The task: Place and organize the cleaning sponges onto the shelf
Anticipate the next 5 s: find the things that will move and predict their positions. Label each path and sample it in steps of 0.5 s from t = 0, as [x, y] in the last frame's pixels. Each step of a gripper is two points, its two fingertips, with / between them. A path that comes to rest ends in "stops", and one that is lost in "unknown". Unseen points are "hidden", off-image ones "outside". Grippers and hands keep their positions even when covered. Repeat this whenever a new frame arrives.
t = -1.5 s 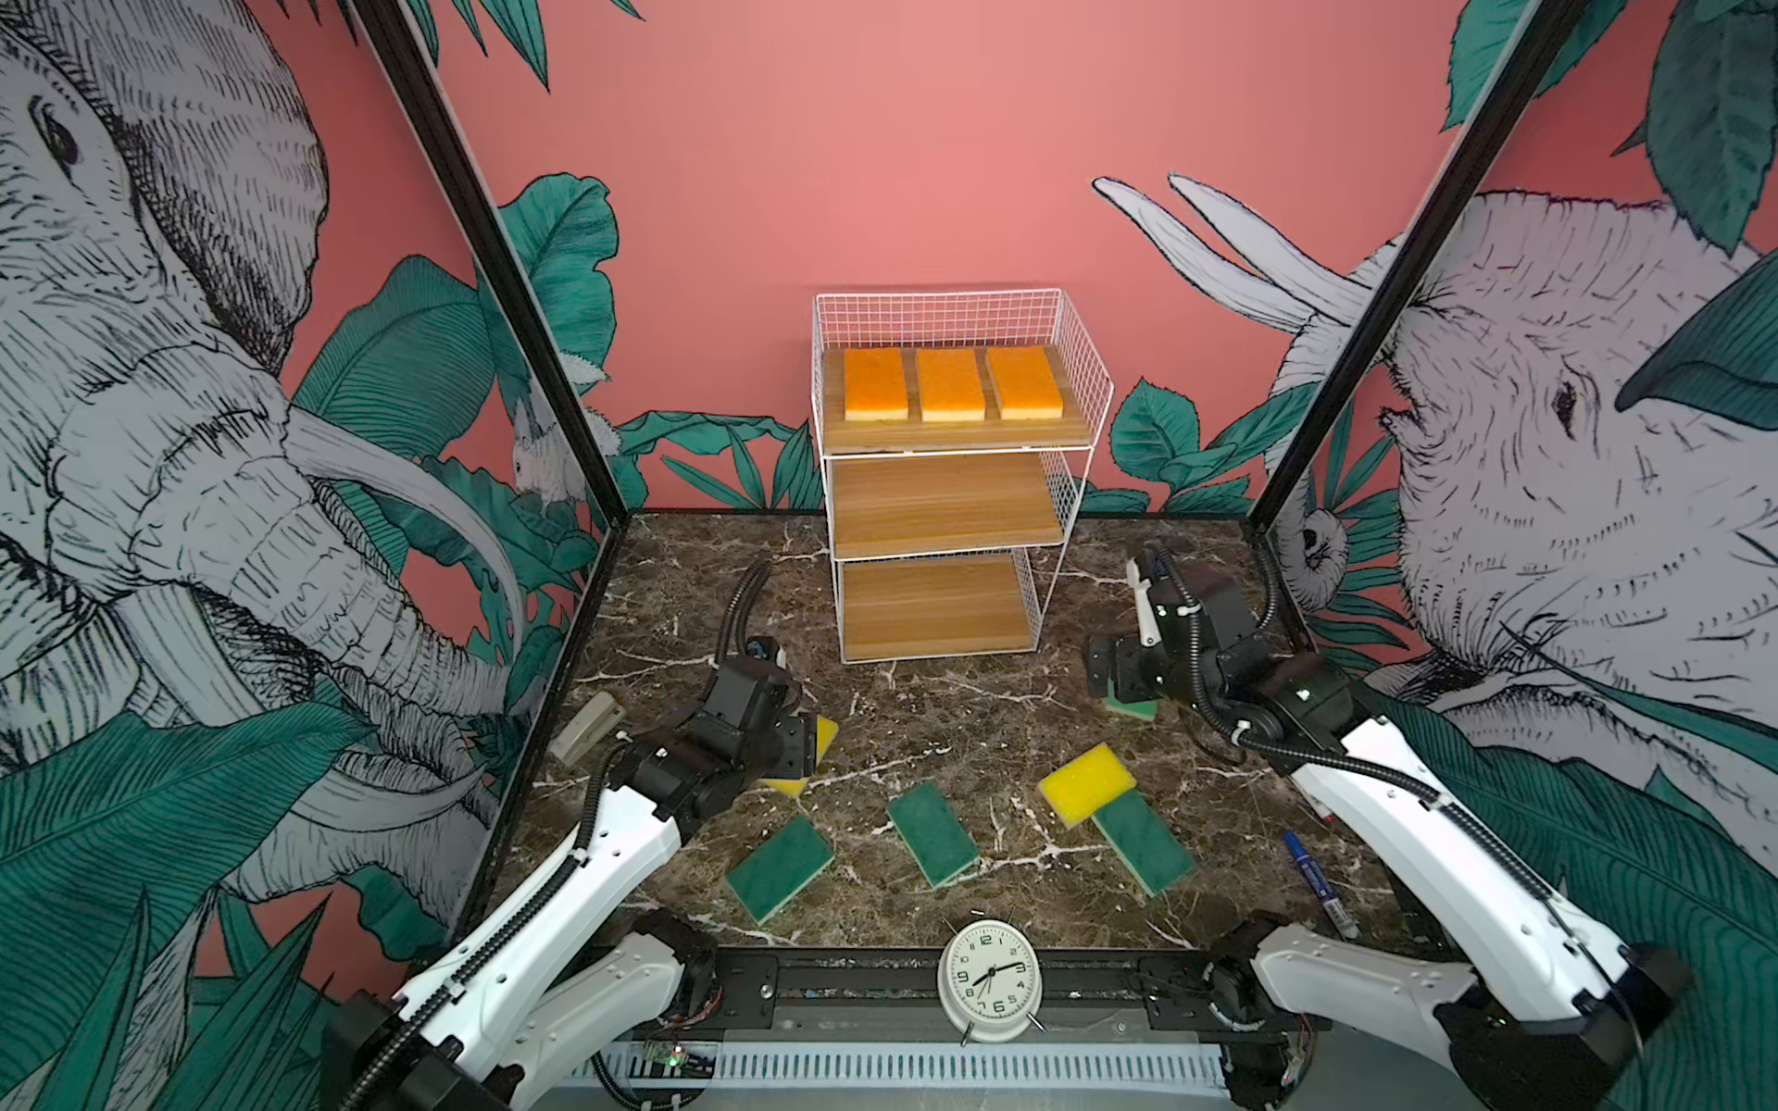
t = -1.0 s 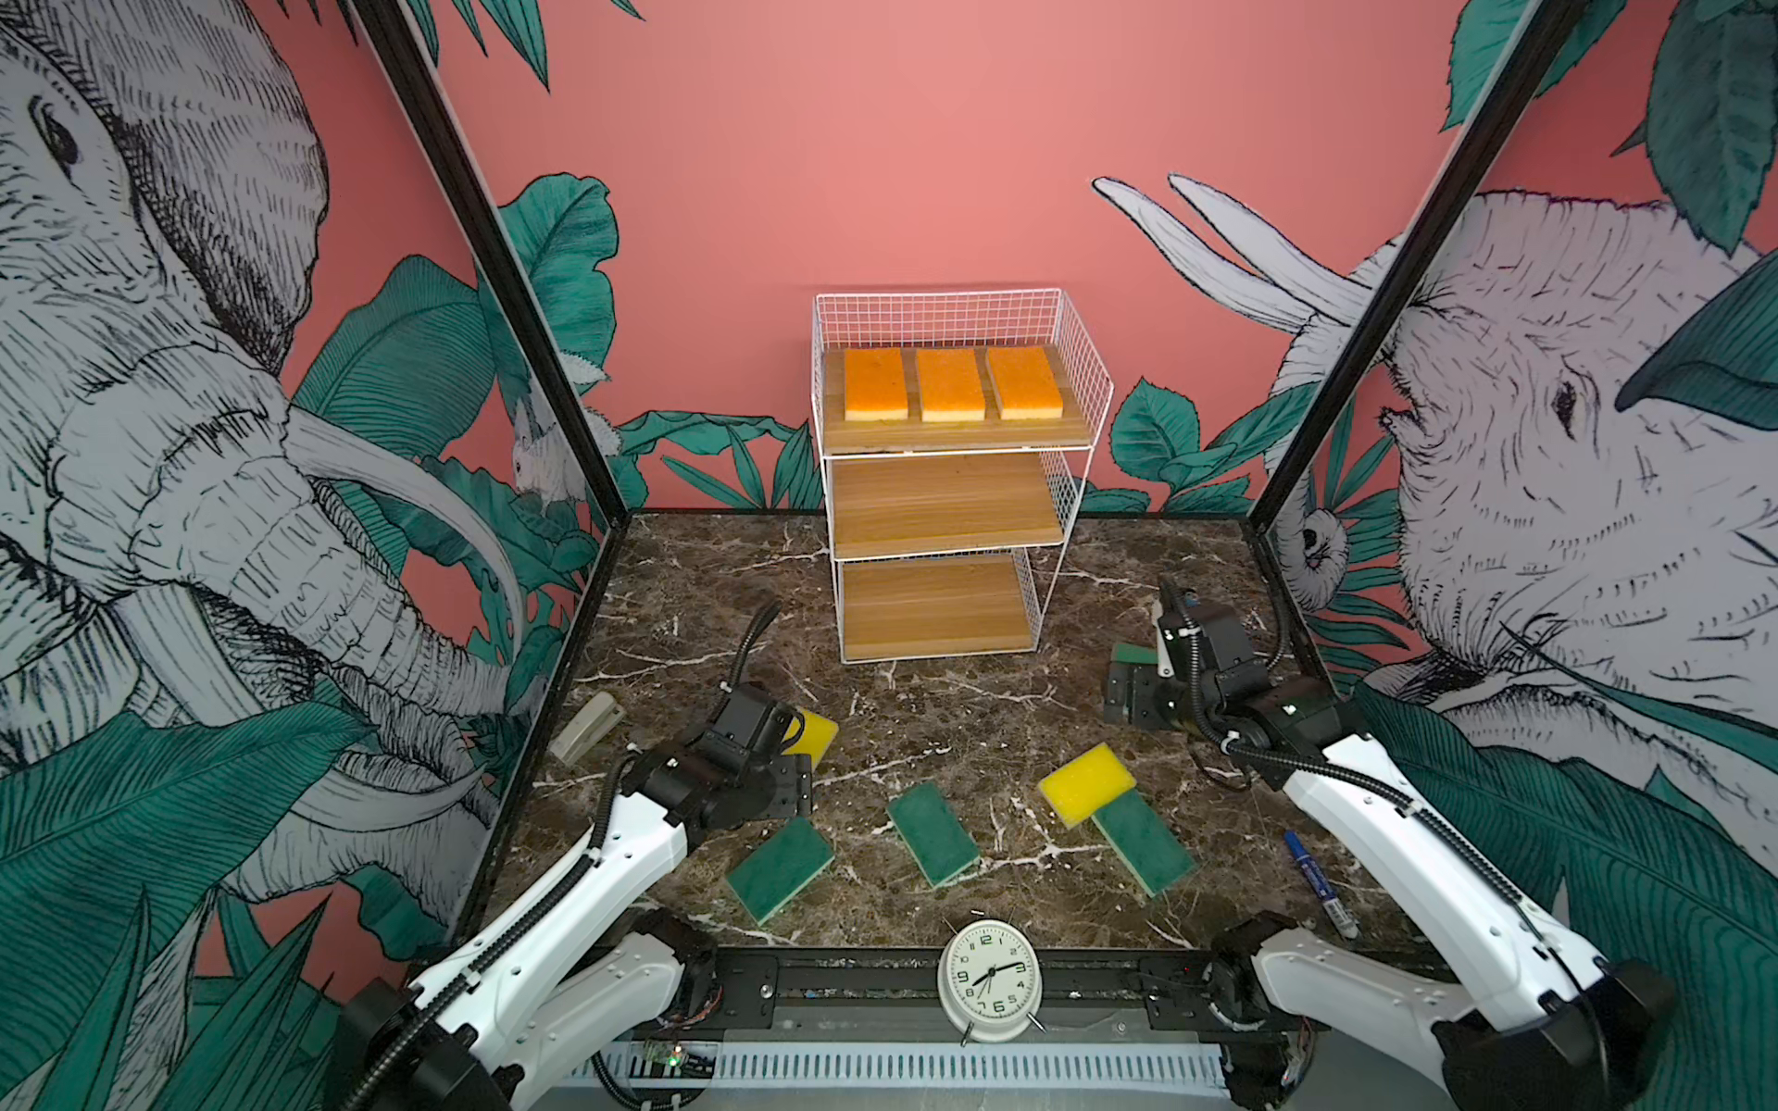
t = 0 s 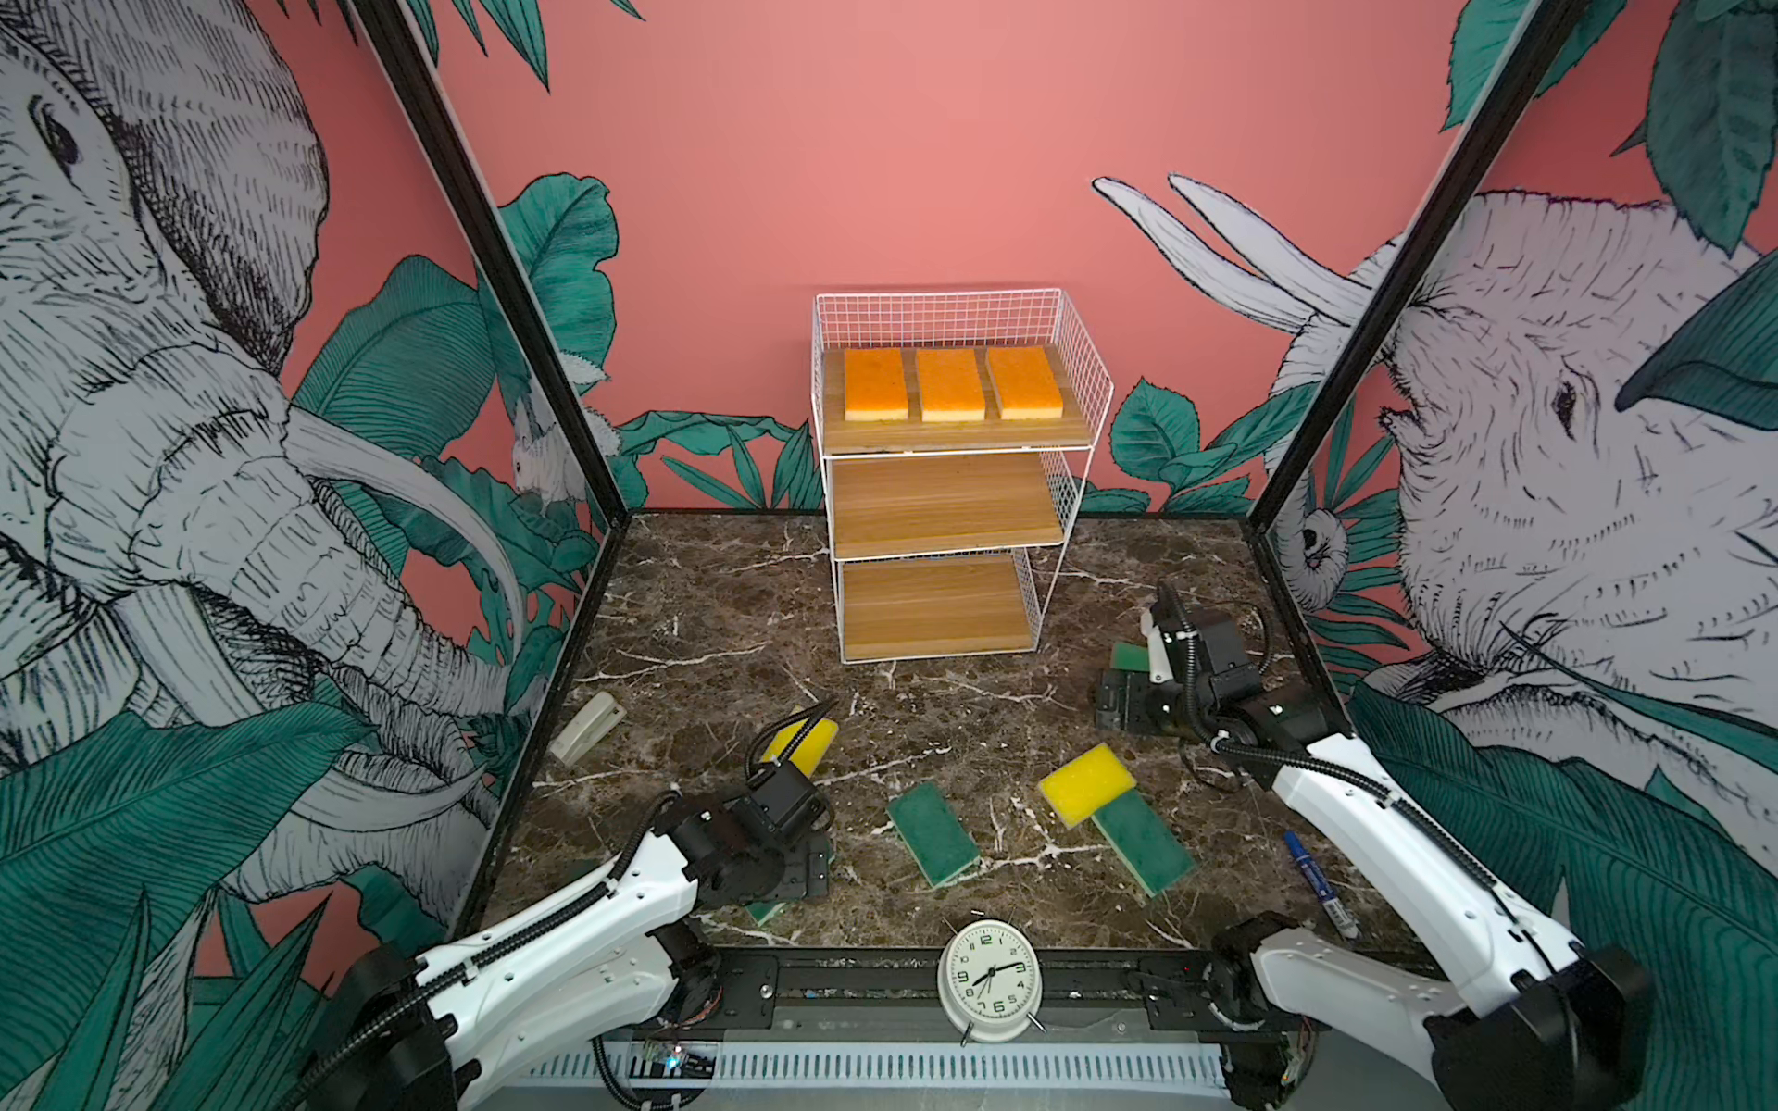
dark green sponge: [786, 872] [801, 860] [816, 848] [828, 839] [825, 836] [828, 839] [832, 836] [835, 834] hidden hidden hidden
left gripper: [772, 828]/[822, 864] [785, 819]/[835, 854] [798, 810]/[848, 844] [808, 803]/[858, 836] [800, 778]/[850, 811] [803, 789]/[853, 822] [805, 798]/[855, 831] [808, 806]/[858, 840] [826, 809]/[870, 845] [847, 811]/[883, 848] [856, 803]/[889, 842]

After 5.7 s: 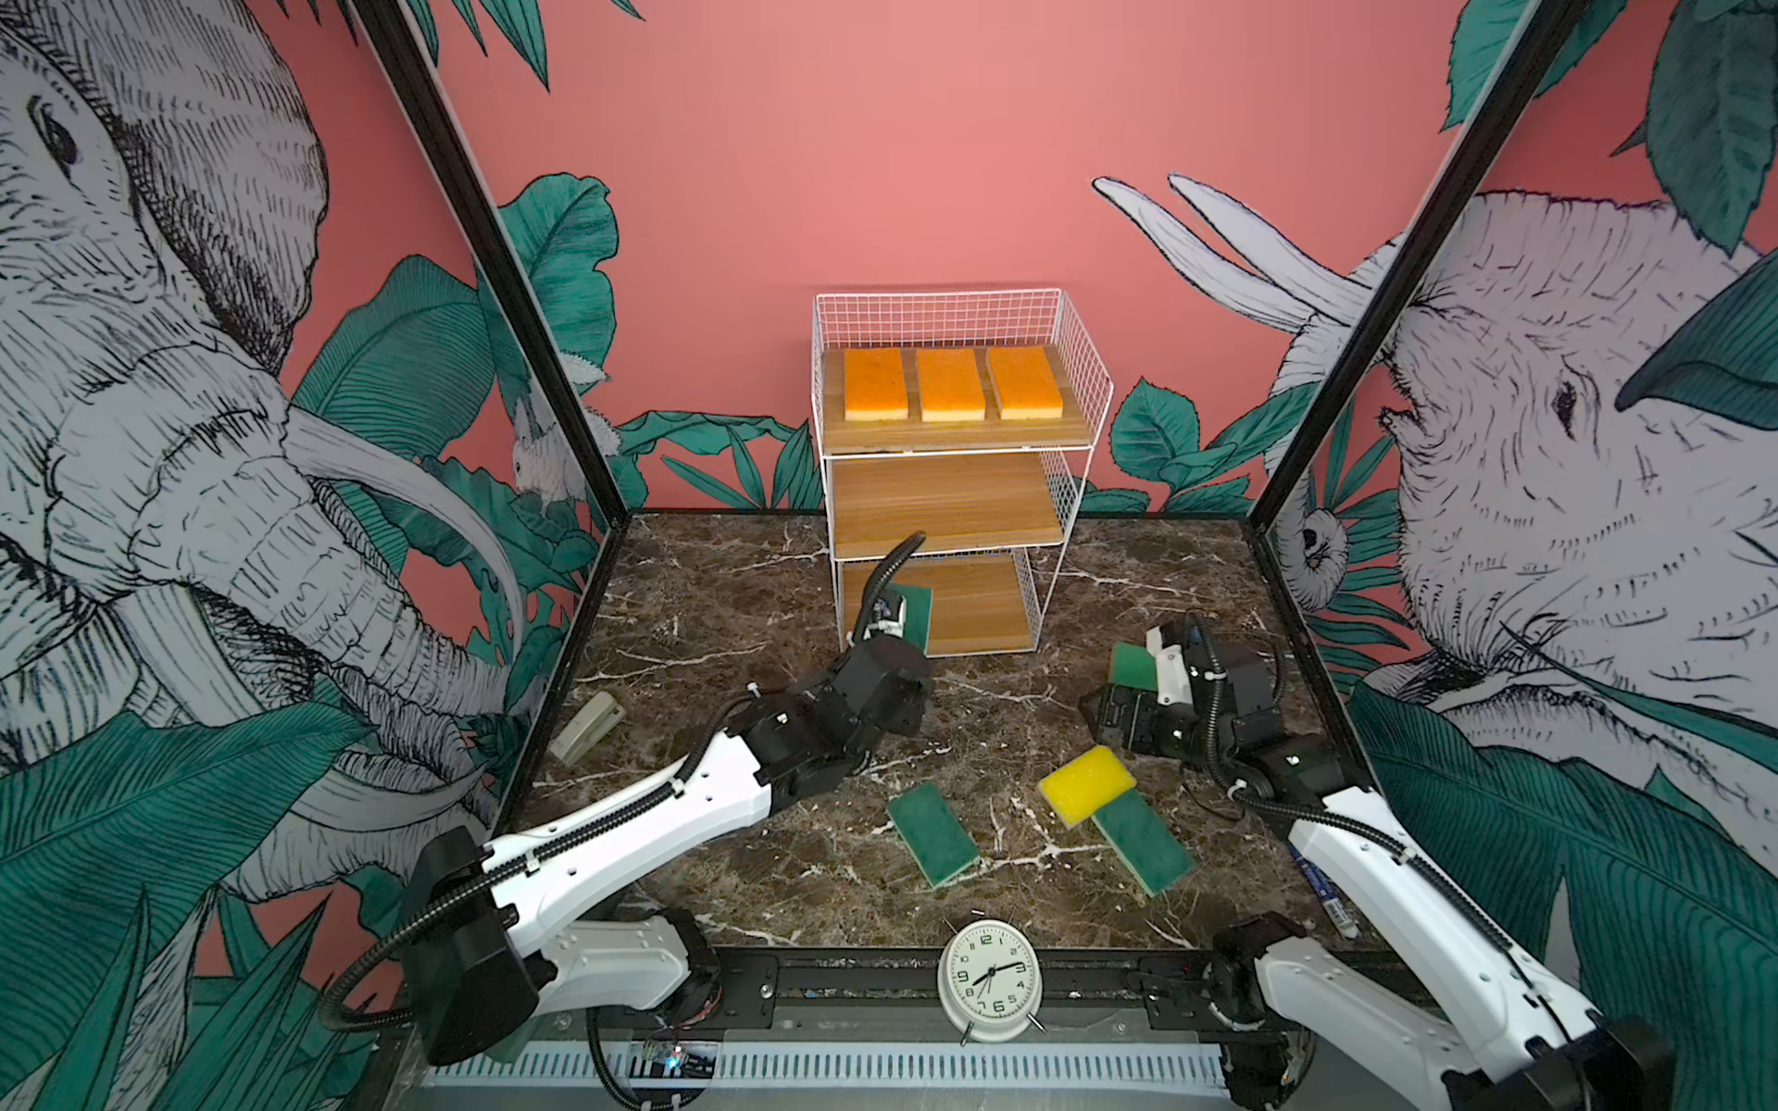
dark green sponge: [906, 622] [908, 550] [883, 514] stops
left gripper: [881, 628]/[931, 636] [883, 555]/[933, 561] [858, 519]/[911, 522] [858, 513]/[910, 516] [857, 506]/[909, 509] [856, 500]/[908, 503] [851, 498]/[912, 503] [845, 497]/[910, 503] [837, 504]/[888, 509] [846, 532]/[866, 535] [878, 525]/[889, 528]
right gripper: [1117, 669]/[1170, 661] [1111, 667]/[1164, 658] [1106, 664]/[1159, 655] [1106, 663]/[1159, 655] [1106, 662]/[1159, 654] [1106, 661]/[1159, 653] [1104, 661]/[1157, 653] [1103, 660]/[1156, 652] [1101, 654]/[1153, 645] [1095, 637]/[1144, 628] [1095, 639]/[1139, 630]

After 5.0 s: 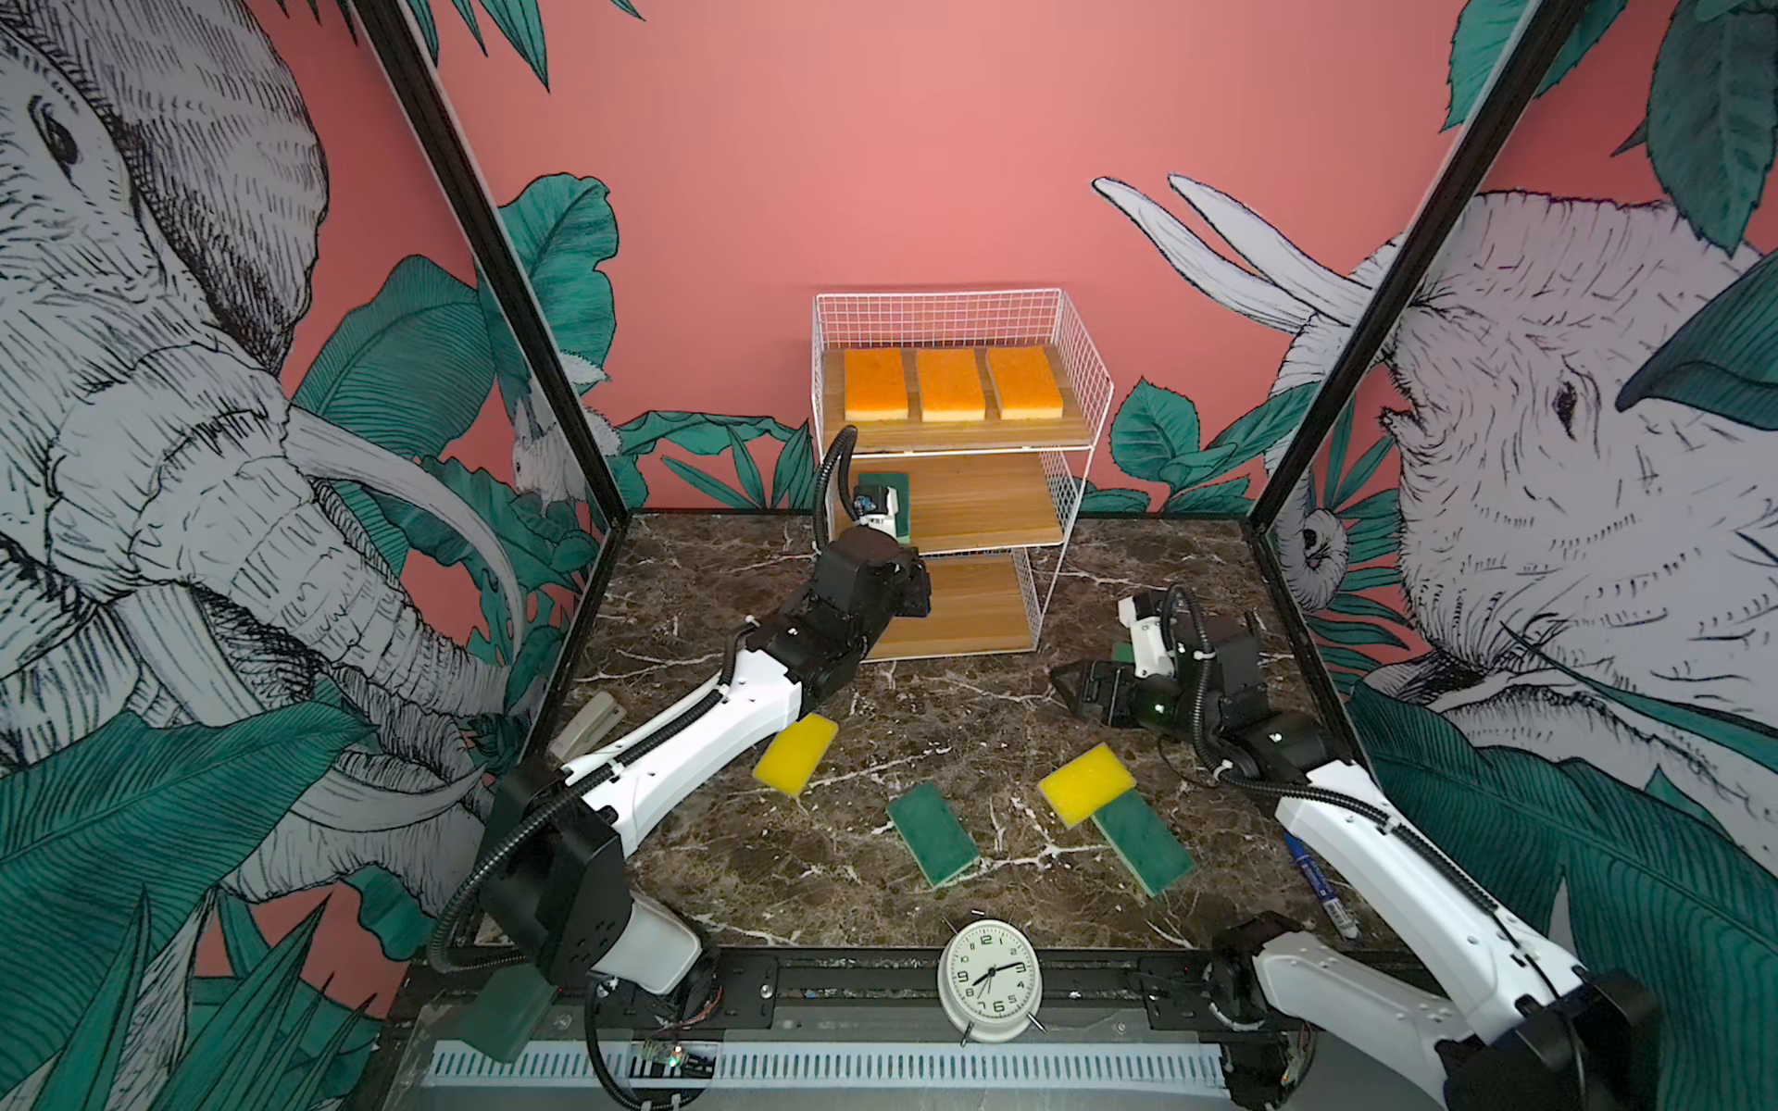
left gripper: [878, 525]/[889, 528] [881, 522]/[892, 525] [885, 517]/[896, 520] [887, 513]/[898, 516] [886, 509]/[897, 512] [857, 515]/[868, 518] [797, 539]/[808, 542] [708, 576]/[719, 579] stops
right gripper: [1095, 639]/[1139, 630] [1095, 639]/[1139, 630] [1095, 640]/[1139, 632] [1095, 643]/[1139, 634] [1095, 644]/[1139, 636] [1085, 638]/[1123, 630] [1061, 622]/[1084, 617] [1003, 563]/[1015, 560] [950, 527]/[961, 524] [924, 509]/[935, 507] [922, 503]/[933, 500]

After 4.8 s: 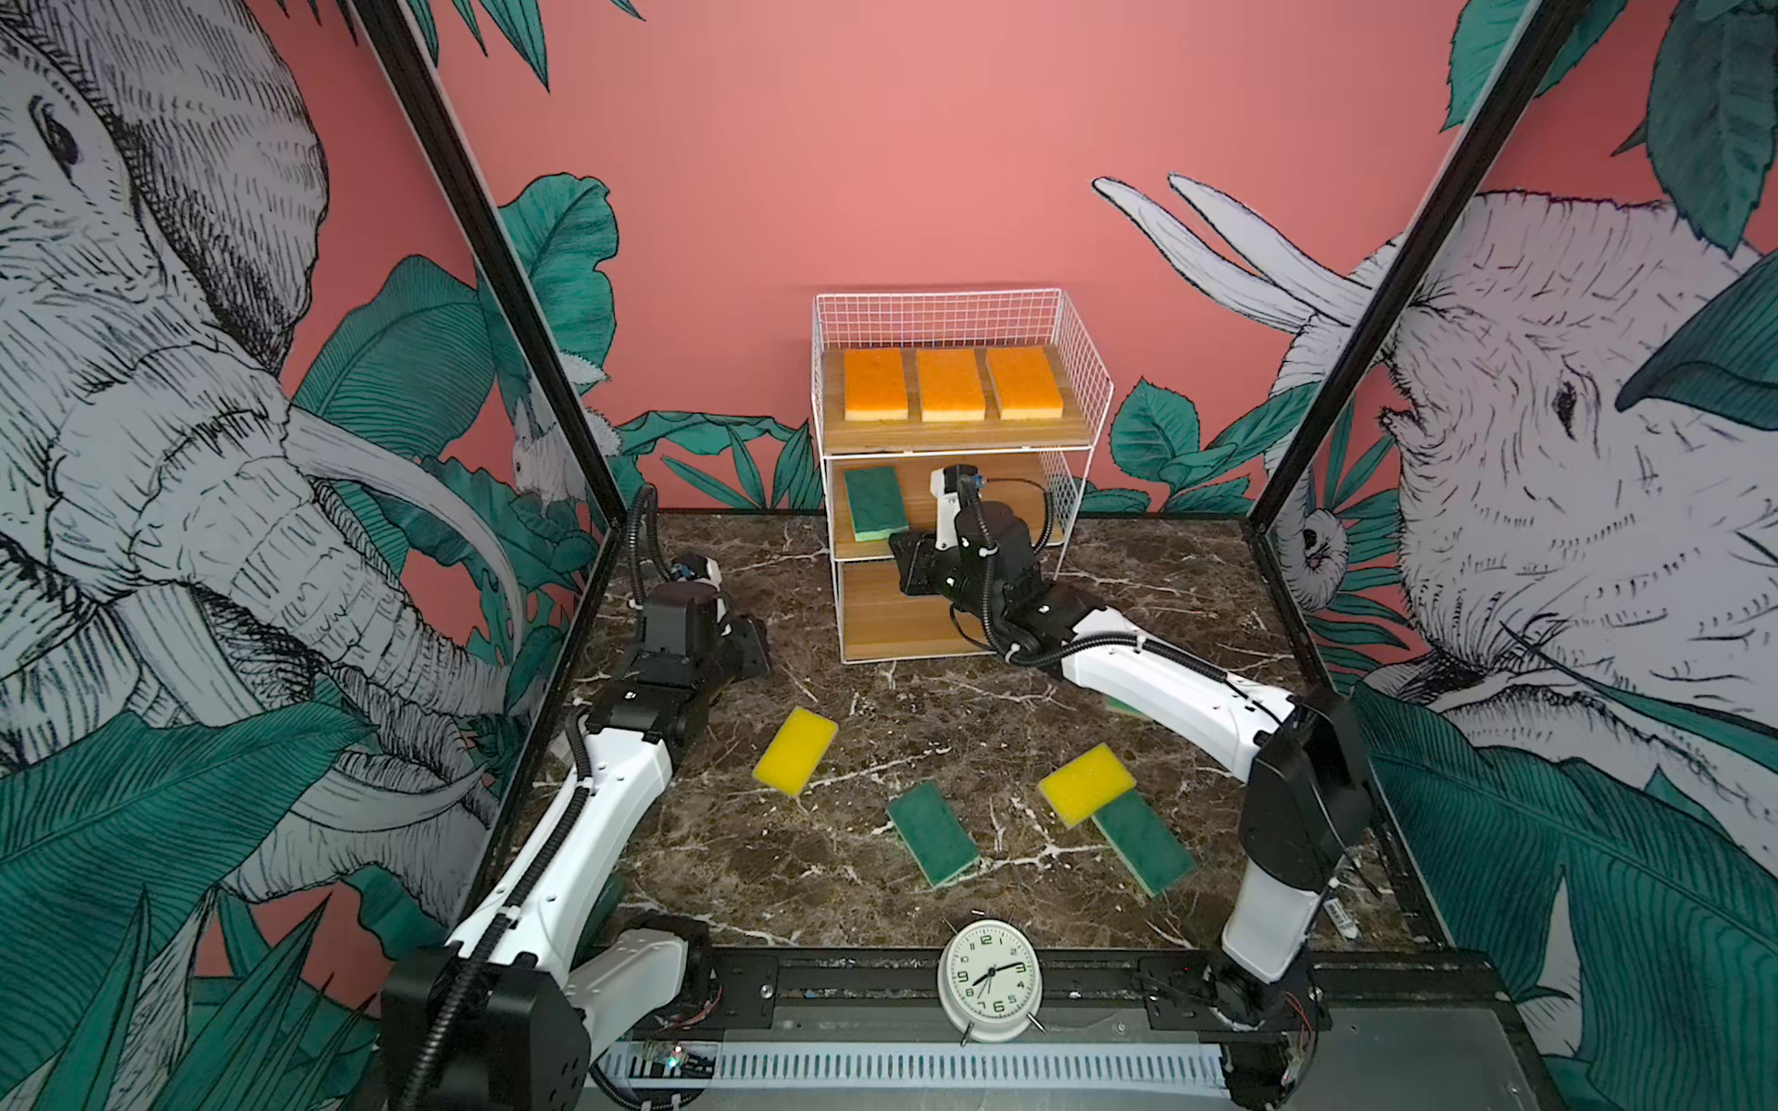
left gripper: [700, 586]/[711, 589] [703, 583]/[714, 586] [703, 580]/[714, 583] [703, 582]/[714, 584] [703, 583]/[714, 586] [701, 583]/[712, 586] [702, 590]/[713, 593] [716, 621]/[727, 624] [747, 661]/[758, 663] [754, 679]/[765, 682] [753, 690]/[765, 693]
right gripper: [922, 503]/[933, 500] [922, 503]/[933, 500] [920, 500]/[931, 497] [913, 499]/[924, 496] [906, 498]/[917, 495] [899, 501]/[910, 498] [938, 522]/[949, 519] [1003, 577]/[1018, 572] [1070, 669]/[1101, 655] [1090, 760]/[1137, 736] [1097, 784]/[1149, 759]

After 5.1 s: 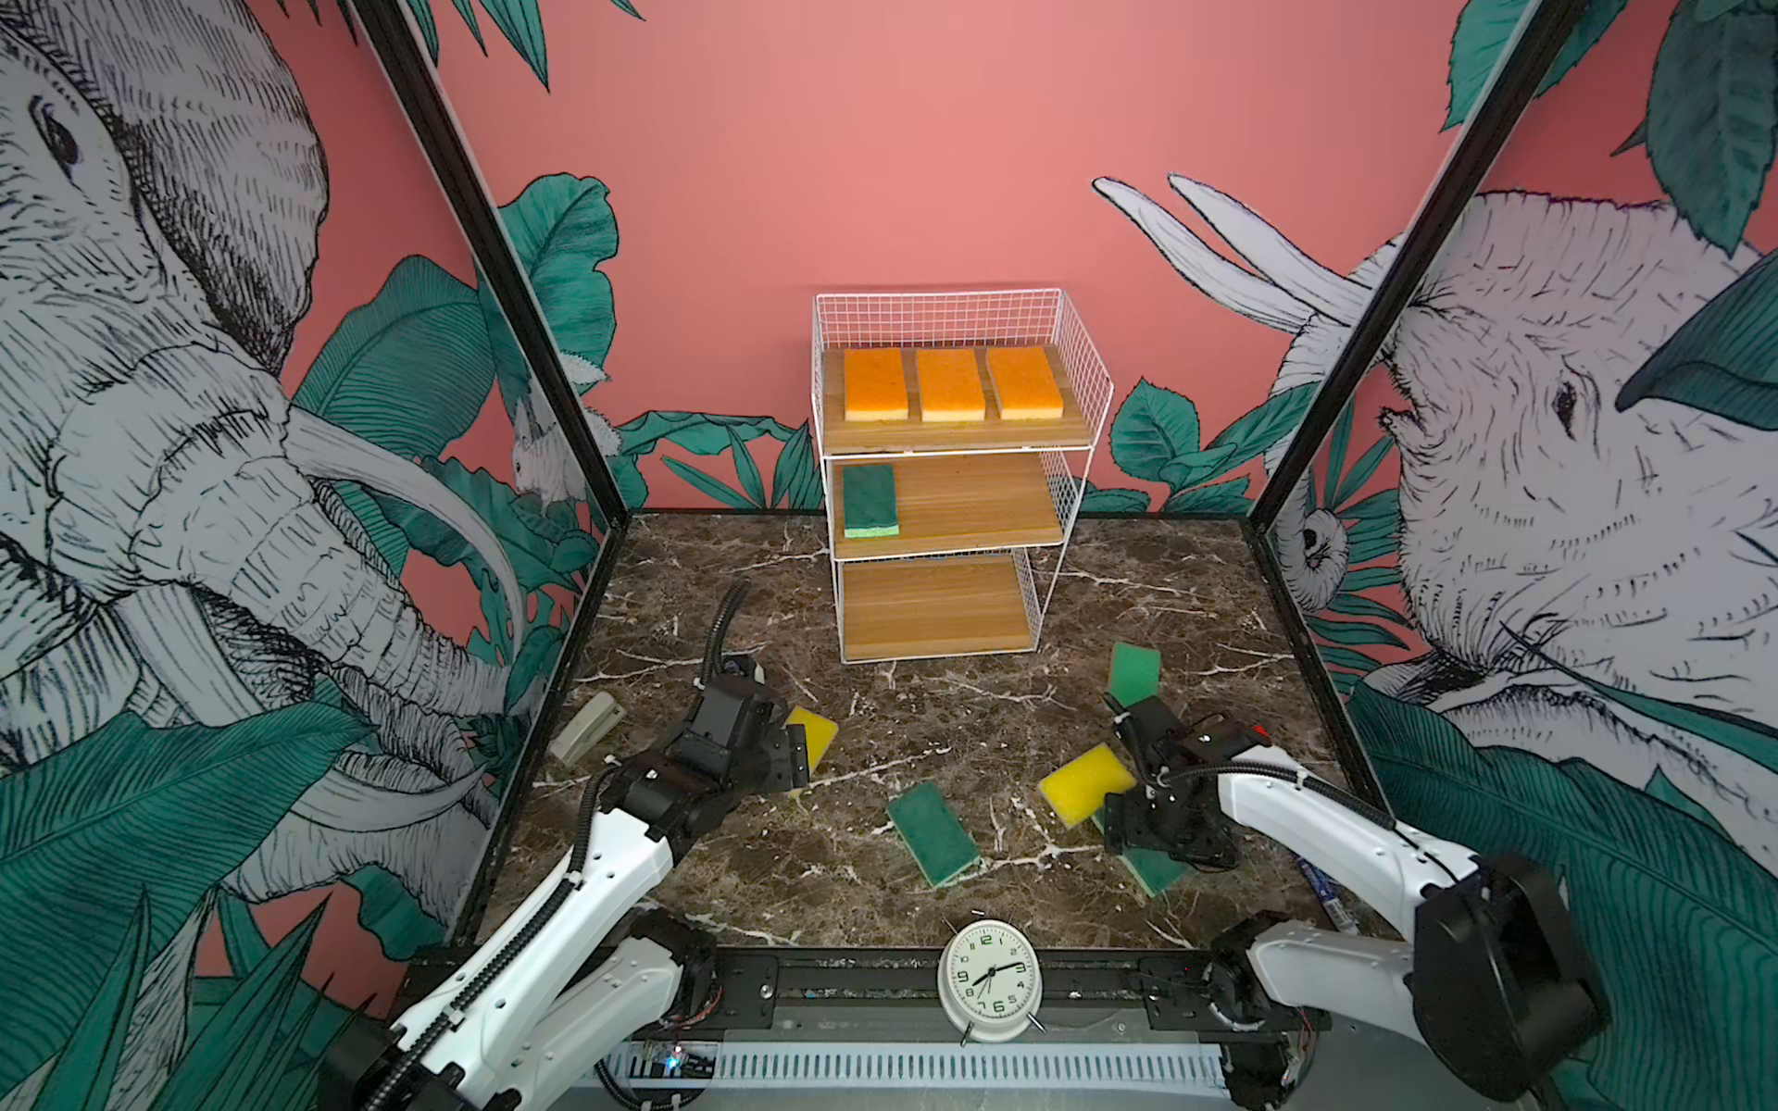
dark green sponge: [1145, 842] [1136, 839] [1103, 828] [1095, 822] [1091, 821] [1086, 820] [1082, 818] [1081, 817] [1089, 800] [1012, 683] [951, 581]
yellow sponge: [1086, 783] [1081, 780] [1053, 768] stops
right gripper: [1097, 786]/[1150, 761] [1092, 786]/[1142, 758] [1070, 754]/[1120, 729] [1065, 751]/[1117, 727] [1061, 770]/[1113, 746] [1055, 785]/[1108, 763] [1052, 797]/[1105, 776] [1050, 805]/[1103, 786] [1058, 792]/[1111, 775] [984, 682]/[1037, 667] [926, 587]/[979, 574]

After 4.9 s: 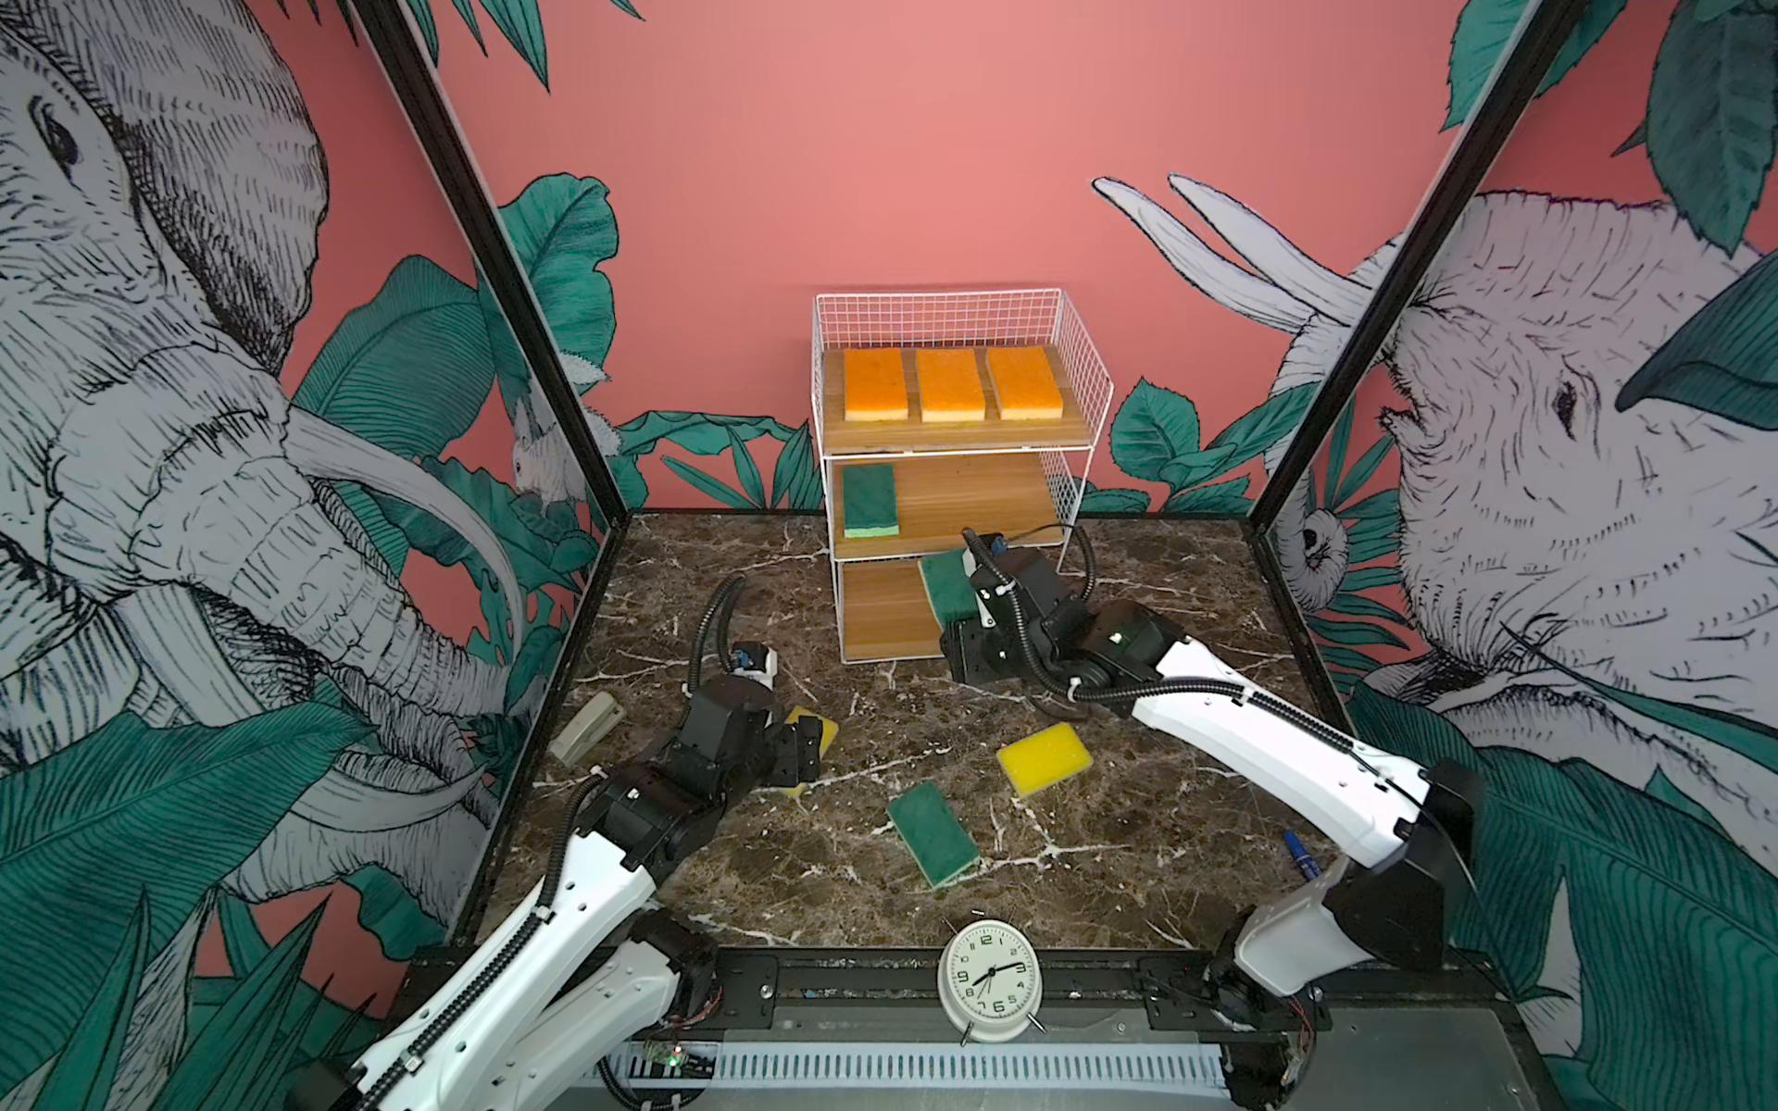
dark green sponge: [950, 589] [956, 551] [960, 529] [963, 512] [962, 498] [959, 493] [955, 493] [948, 500] stops
right gripper: [925, 594]/[978, 580] [931, 557]/[984, 547] [935, 535]/[986, 527] [938, 521]/[988, 512] [937, 509]/[987, 502] [933, 504]/[983, 499] [929, 503]/[981, 497] [919, 502]/[979, 496] [915, 502]/[984, 496] [938, 511]/[1004, 506] [978, 522]/[1042, 517]

